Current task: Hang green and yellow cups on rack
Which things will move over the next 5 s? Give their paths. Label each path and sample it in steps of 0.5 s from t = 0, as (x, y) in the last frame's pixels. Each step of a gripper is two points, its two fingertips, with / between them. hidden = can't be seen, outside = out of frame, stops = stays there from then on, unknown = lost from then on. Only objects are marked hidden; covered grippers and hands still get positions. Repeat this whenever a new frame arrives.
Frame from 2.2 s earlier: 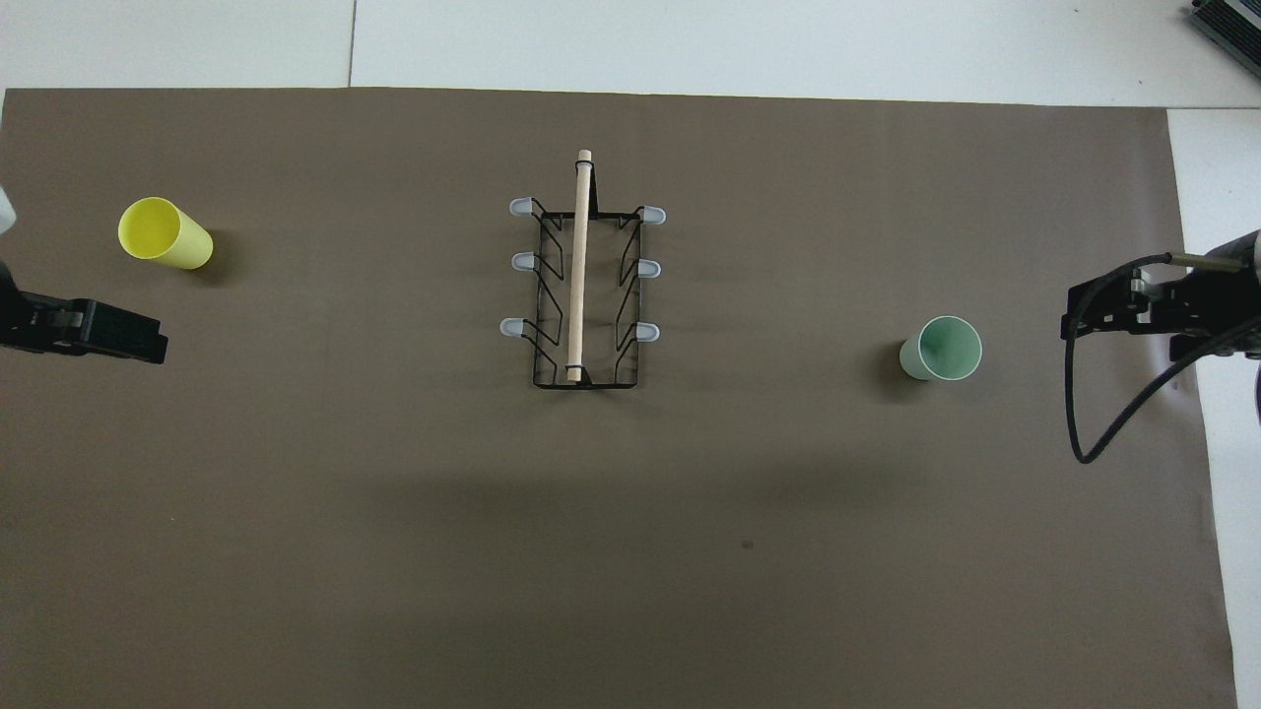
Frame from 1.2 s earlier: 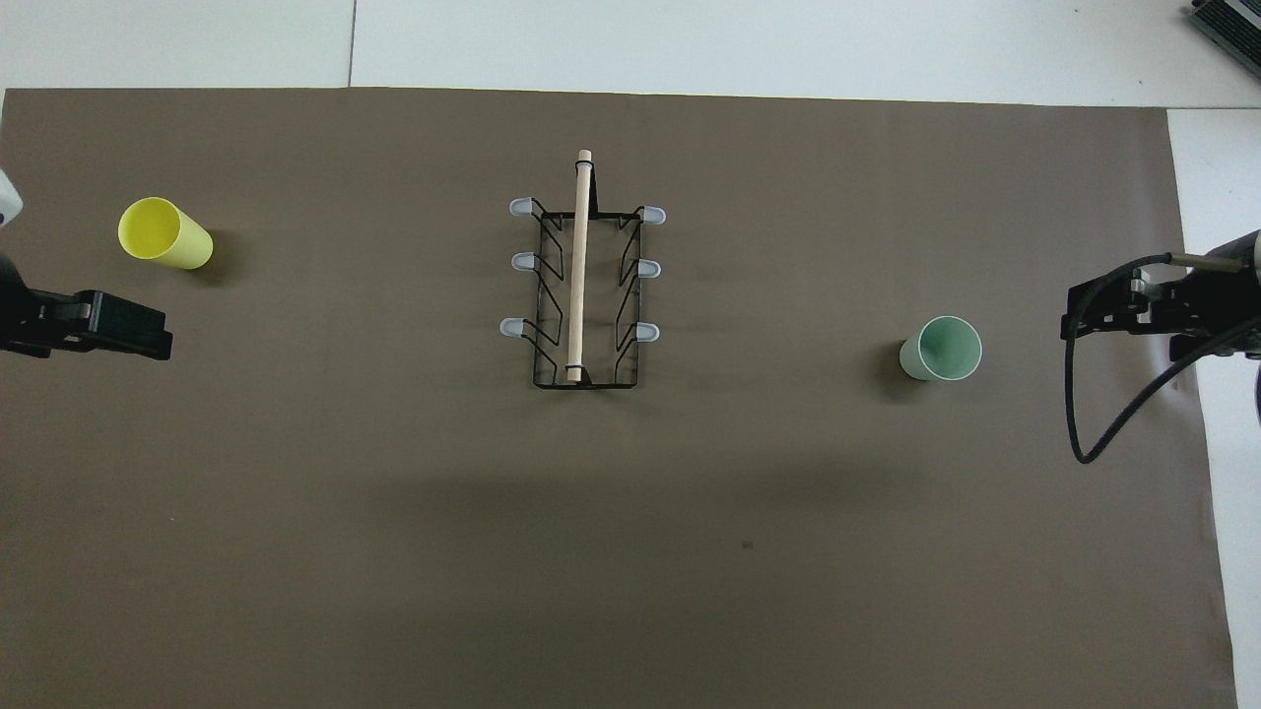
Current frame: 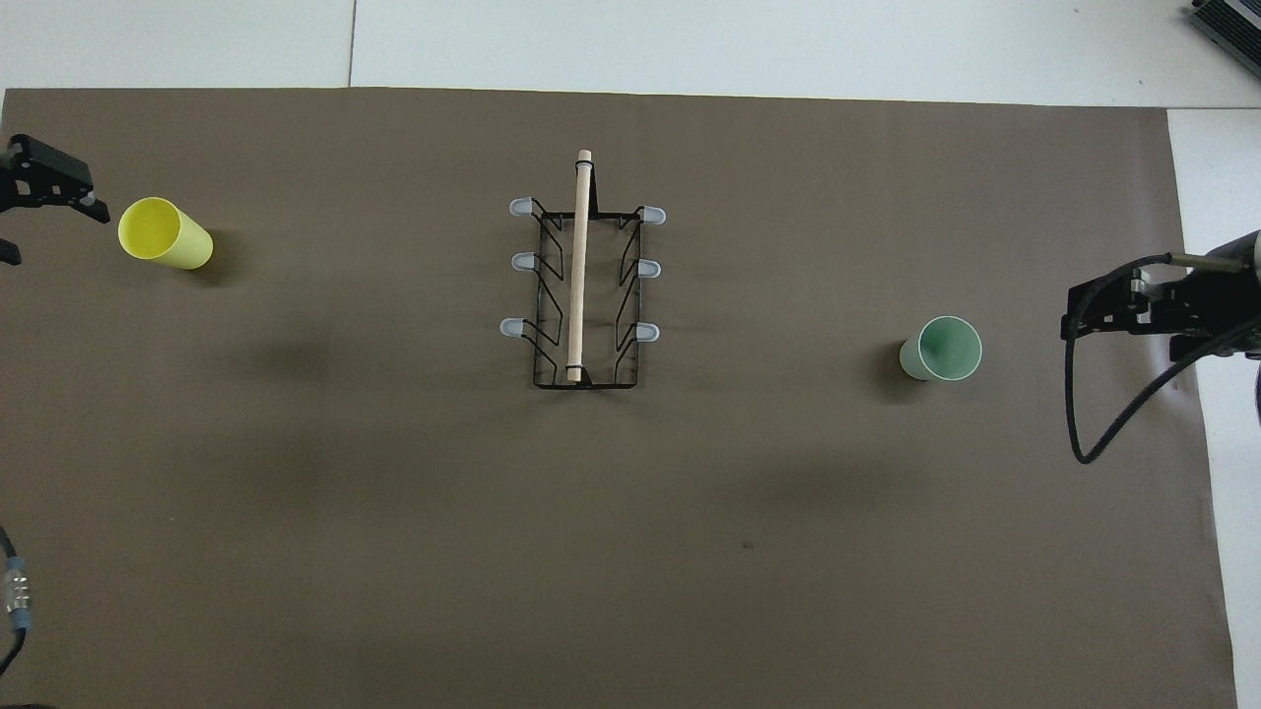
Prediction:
yellow cup: (166, 232) (166, 232) (166, 232) (166, 232) (166, 232) (166, 232) (166, 232) (171, 224) (145, 195) (116, 163) (183, 183)
robot's left gripper: (99, 213)/(16, 253) (121, 170)/(76, 235) (94, 170)/(82, 242) (117, 189)/(129, 256) (115, 223)/(139, 282) (119, 220)/(156, 274) (142, 224)/(187, 268) (165, 206)/(212, 247) (159, 177)/(198, 215) (112, 132)/(149, 187) (182, 142)/(192, 209)
robot's right gripper: (1172, 348)/(1069, 328) (1172, 348)/(1069, 328) (1172, 348)/(1069, 328) (1172, 348)/(1069, 328) (1172, 348)/(1069, 328) (1172, 348)/(1069, 328) (1172, 348)/(1069, 328) (1172, 348)/(1069, 328) (1172, 348)/(1069, 328) (1166, 348)/(1063, 329) (1078, 313)/(984, 305)

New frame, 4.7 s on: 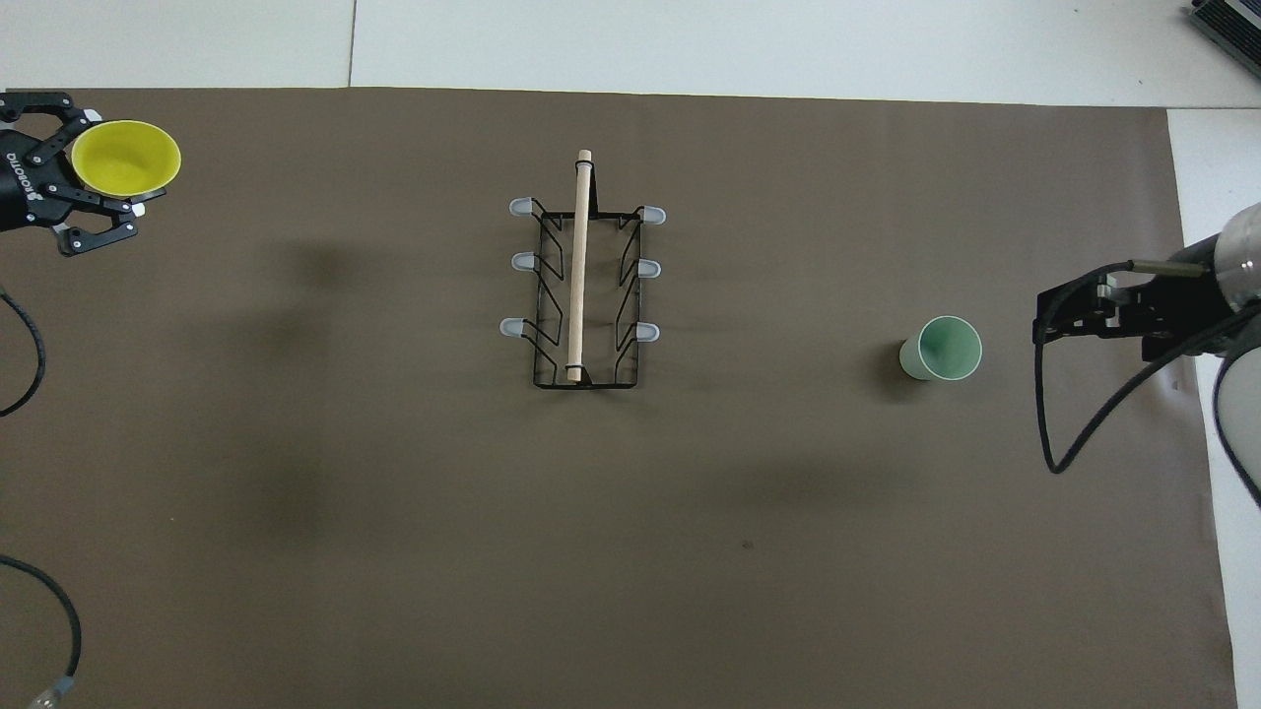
yellow cup: (122, 160) (217, 196) (316, 219) (408, 252) (427, 275) (445, 289) (461, 302) (480, 317) (500, 329) (513, 331) (519, 334)
green cup: (942, 349) (942, 349) (942, 349) (942, 349) (945, 350) (947, 349) (964, 342) (977, 331) (938, 303) (887, 273) (837, 235)
robot's left gripper: (127, 123)/(157, 186) (234, 156)/(231, 221) (329, 173)/(300, 229) (415, 213)/(370, 257) (459, 264)/(411, 300) (474, 263)/(429, 301) (491, 278)/(446, 314) (503, 290)/(459, 325) (524, 299)/(474, 336) (541, 288)/(475, 335) (499, 256)/(419, 293)
robot's right gripper: (1141, 347)/(1039, 332) (1071, 295)/(980, 295) (982, 262)/(916, 304) (931, 298)/(898, 359) (922, 314)/(910, 382) (935, 321)/(932, 390) (960, 304)/(959, 371) (970, 302)/(960, 352) (960, 277)/(929, 323) (897, 262)/(861, 300) (835, 211)/(805, 243)

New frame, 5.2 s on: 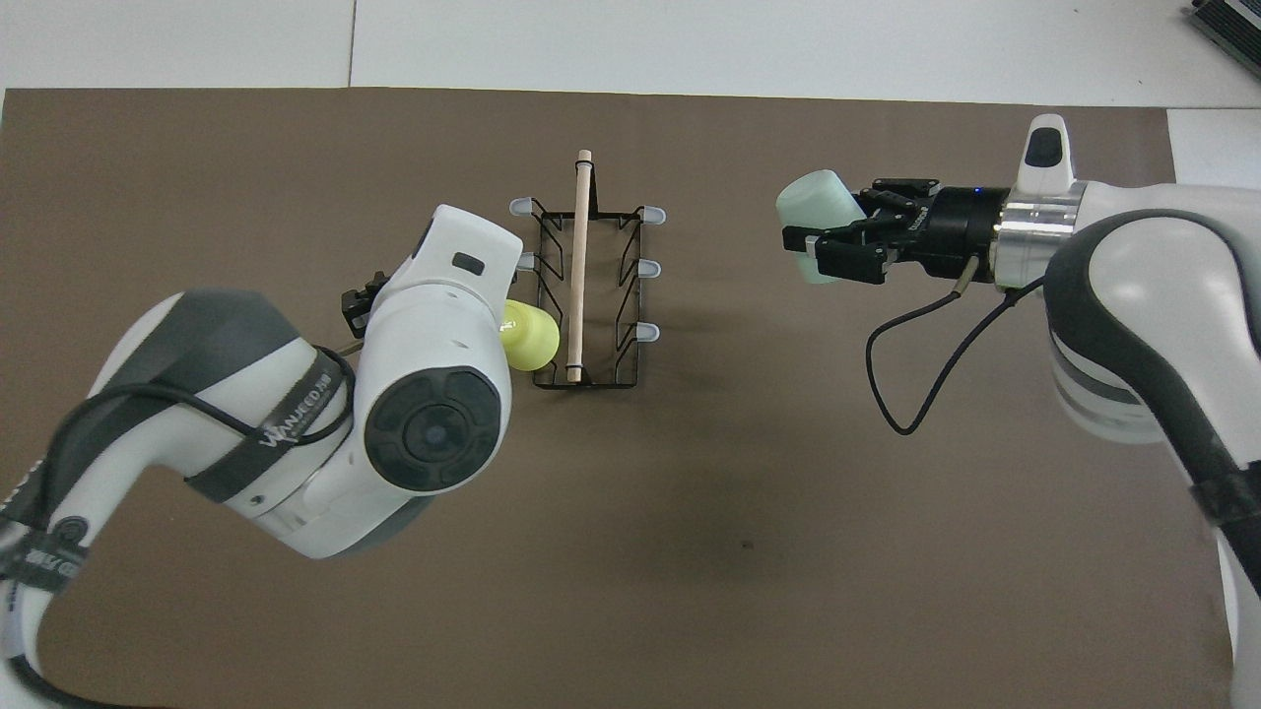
green cup: (822, 223) (720, 261) (673, 282) (656, 297) (648, 307) (641, 318) (637, 328) (638, 333) stops
robot's left gripper: (470, 248)/(385, 278) (318, 248)/(221, 256) (164, 285)/(61, 270) (116, 312)/(13, 290) (130, 326)/(28, 304) (146, 333)/(44, 311) stops
robot's right gripper: (813, 207)/(784, 238) (721, 242)/(683, 274) (670, 268)/(628, 302) (655, 277)/(613, 316) (649, 281)/(609, 323) (640, 292)/(601, 337) (637, 296)/(602, 341) (640, 302)/(604, 348) (677, 282)/(624, 339) (796, 260)/(722, 320) (893, 207)/(823, 276)

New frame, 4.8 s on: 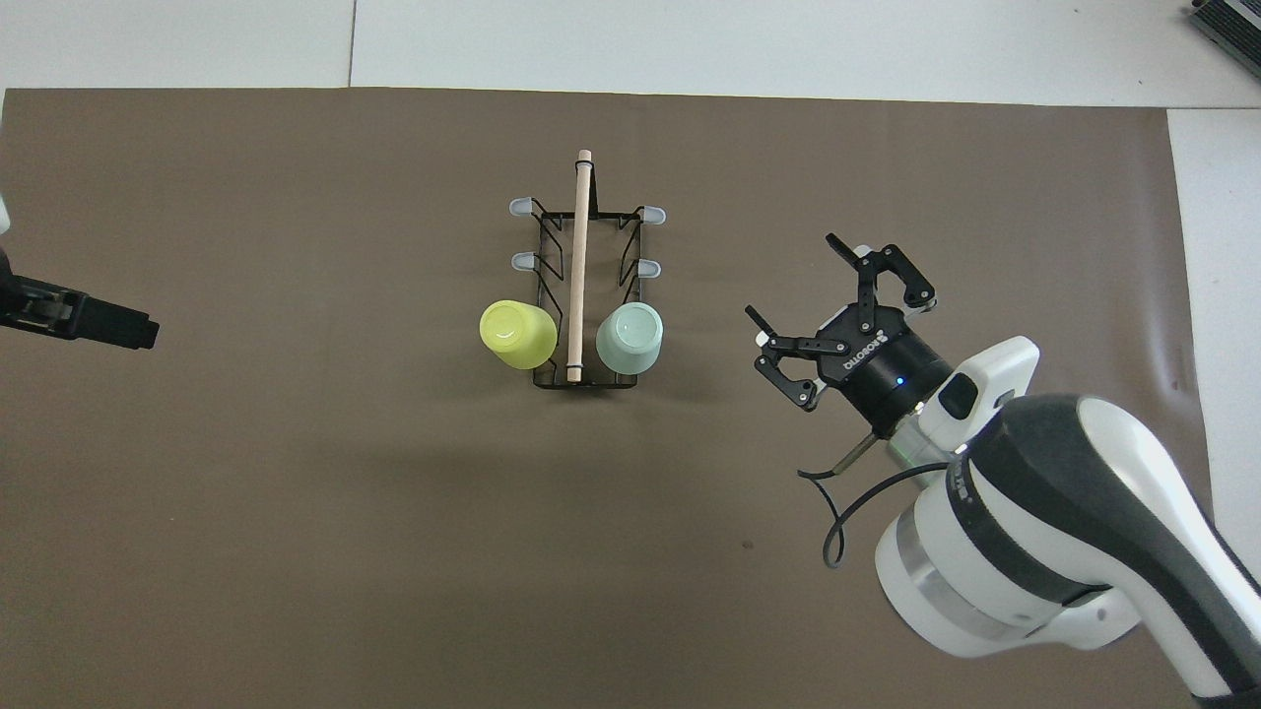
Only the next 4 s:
robot's right gripper: (827, 242)/(755, 308) (953, 177)/(886, 252) (1016, 182)/(965, 264) (1048, 199)/(994, 276) (1043, 267)/(969, 322) (1063, 345)/(963, 362) (1192, 353)/(1081, 352) stops

